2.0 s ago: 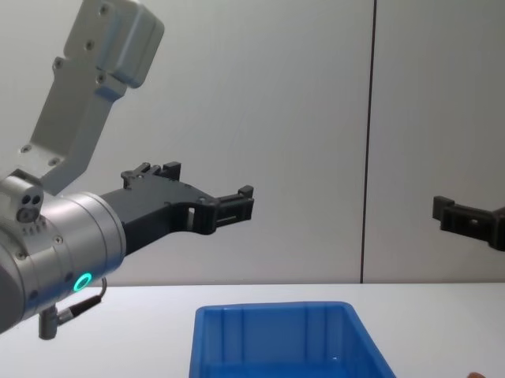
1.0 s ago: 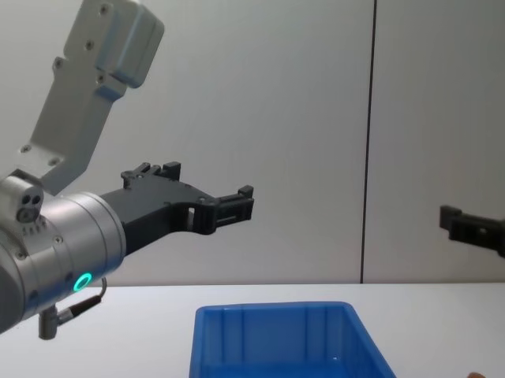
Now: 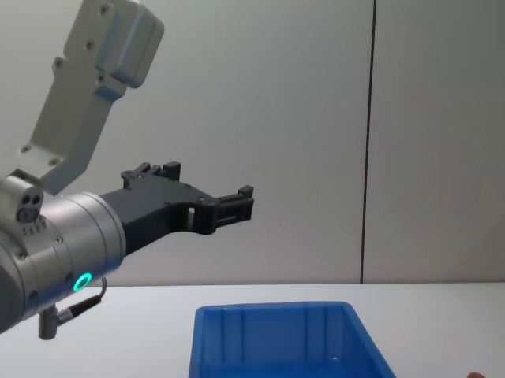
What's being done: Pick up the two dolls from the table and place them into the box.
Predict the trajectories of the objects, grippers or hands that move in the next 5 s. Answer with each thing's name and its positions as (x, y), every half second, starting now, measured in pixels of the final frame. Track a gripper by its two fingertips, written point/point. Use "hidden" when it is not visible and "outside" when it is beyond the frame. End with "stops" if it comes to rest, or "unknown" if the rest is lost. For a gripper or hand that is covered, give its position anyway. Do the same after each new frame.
pink toy pig: hidden hidden hidden hidden hidden (490, 292) (453, 218) (361, 217) (302, 374) stops
right gripper: outside outside outside outside outside outside (451, 251)/(483, 233) (361, 251)/(392, 231) (295, 287)/(332, 247) (333, 283)/(377, 242) (398, 329)/(444, 289)

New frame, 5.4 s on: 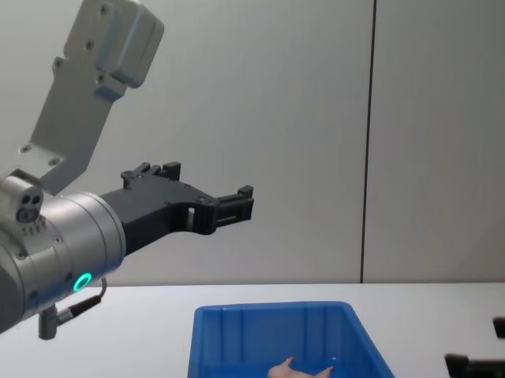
brown toy lion: hidden hidden (477, 375) (481, 365) (471, 332) (425, 288) hidden hidden hidden hidden hidden
left gripper: (175, 169)/(249, 193) (175, 169)/(249, 193) (175, 169)/(249, 193) (175, 169)/(249, 193) (175, 169)/(249, 193) (175, 169)/(249, 193) (175, 169)/(249, 193) (175, 169)/(249, 193) (175, 169)/(249, 193) (157, 189)/(231, 214) (111, 240)/(189, 266)
right gripper: (450, 365)/(497, 328) outside outside outside (462, 340)/(487, 323) (426, 316)/(451, 298) (353, 302)/(381, 277) (329, 304)/(364, 269) (362, 309)/(400, 271) (400, 318)/(438, 280) (411, 320)/(448, 282)

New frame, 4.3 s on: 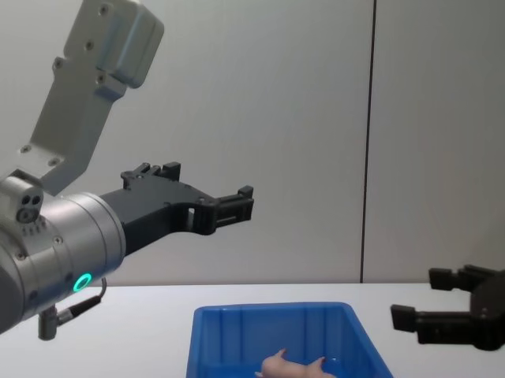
left gripper: (175, 169)/(249, 193) (129, 219)/(206, 245) (84, 270)/(163, 297) (56, 301)/(137, 328) outside outside outside outside (133, 318)/(170, 330) (189, 274)/(234, 292) (218, 254)/(280, 282)
right gripper: (396, 317)/(434, 279) (406, 319)/(444, 281) (417, 322)/(454, 283) (423, 323)/(460, 284) stops

